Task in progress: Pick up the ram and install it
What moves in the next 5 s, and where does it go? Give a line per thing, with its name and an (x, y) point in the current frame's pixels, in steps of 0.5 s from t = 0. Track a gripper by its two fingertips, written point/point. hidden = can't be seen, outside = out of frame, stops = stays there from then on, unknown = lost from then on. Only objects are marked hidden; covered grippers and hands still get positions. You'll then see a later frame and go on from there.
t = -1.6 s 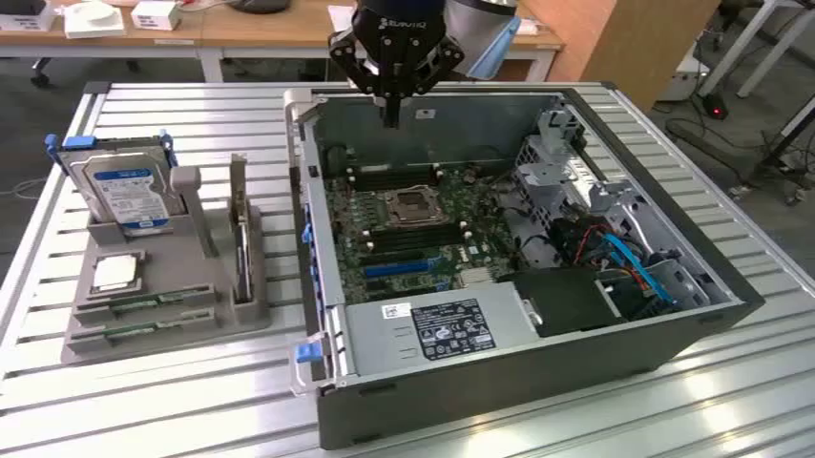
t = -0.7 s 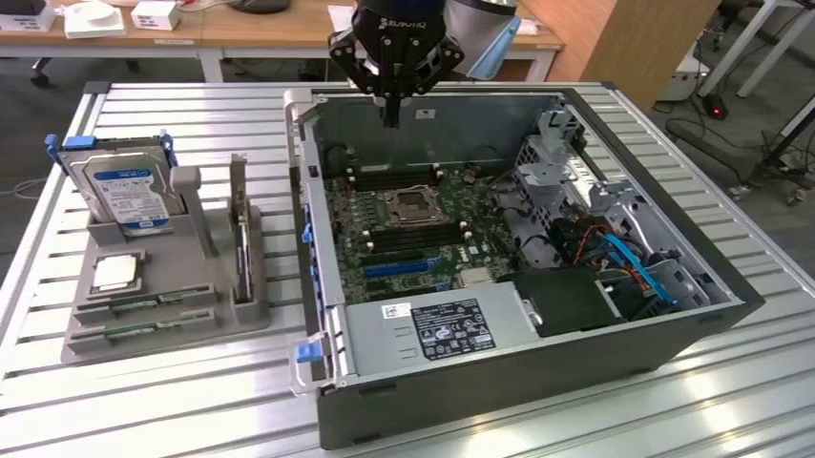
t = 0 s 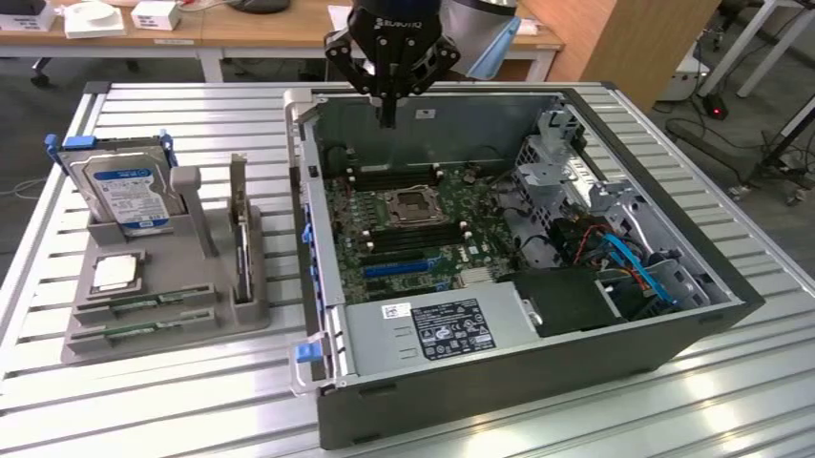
gripper: (386, 122)/(386, 122) (373, 123)/(373, 123) (355, 125)/(355, 125) (336, 127)/(336, 127) (323, 129)/(323, 129) (298, 133)/(298, 133) (282, 134)/(282, 134) (263, 136)/(263, 136) (245, 138)/(245, 138) (219, 141)/(219, 141) (203, 143)/(203, 143)

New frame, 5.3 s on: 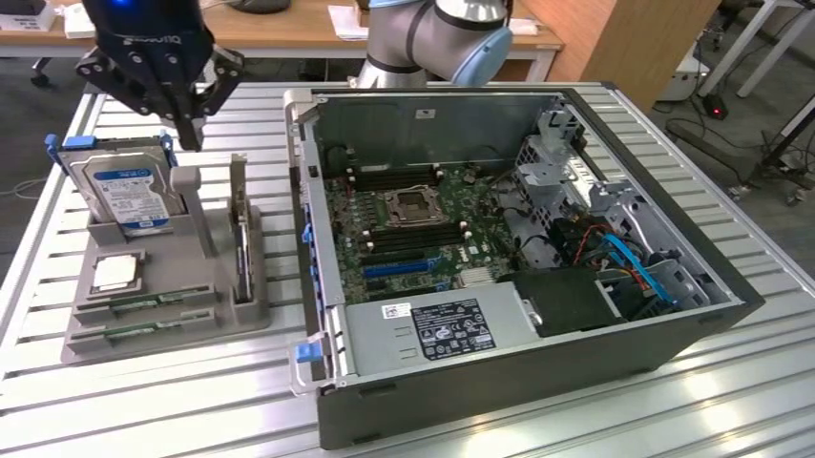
gripper: (193, 144)/(193, 144) (177, 145)/(177, 145) (162, 147)/(162, 147) (152, 148)/(152, 148) (148, 148)/(148, 148) (148, 148)/(148, 148) (145, 148)/(145, 148) (145, 148)/(145, 148) (143, 152)/(143, 152) (140, 159)/(140, 159) (137, 164)/(137, 164)

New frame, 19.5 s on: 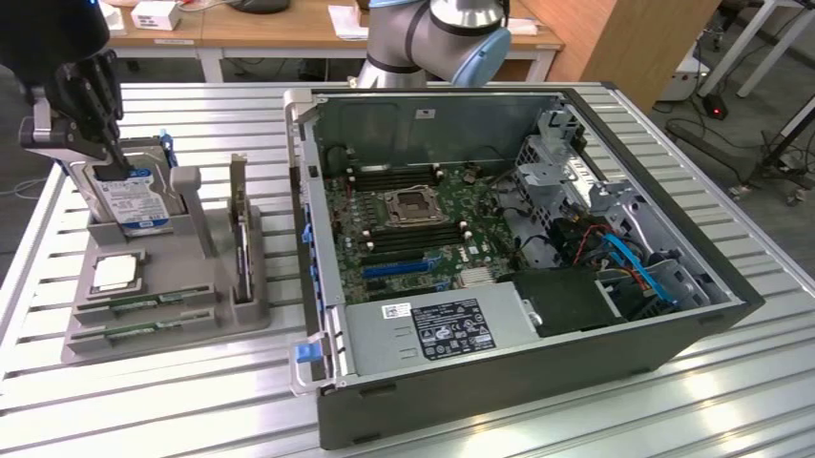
gripper: (116, 175)/(116, 175) (116, 175)/(116, 175) (118, 170)/(113, 181) (118, 168)/(113, 183) (117, 168)/(113, 183) (116, 174)/(112, 189) (114, 180)/(110, 196) (112, 186)/(108, 202) (113, 190)/(108, 206) (116, 197)/(112, 213) (120, 204)/(116, 220)

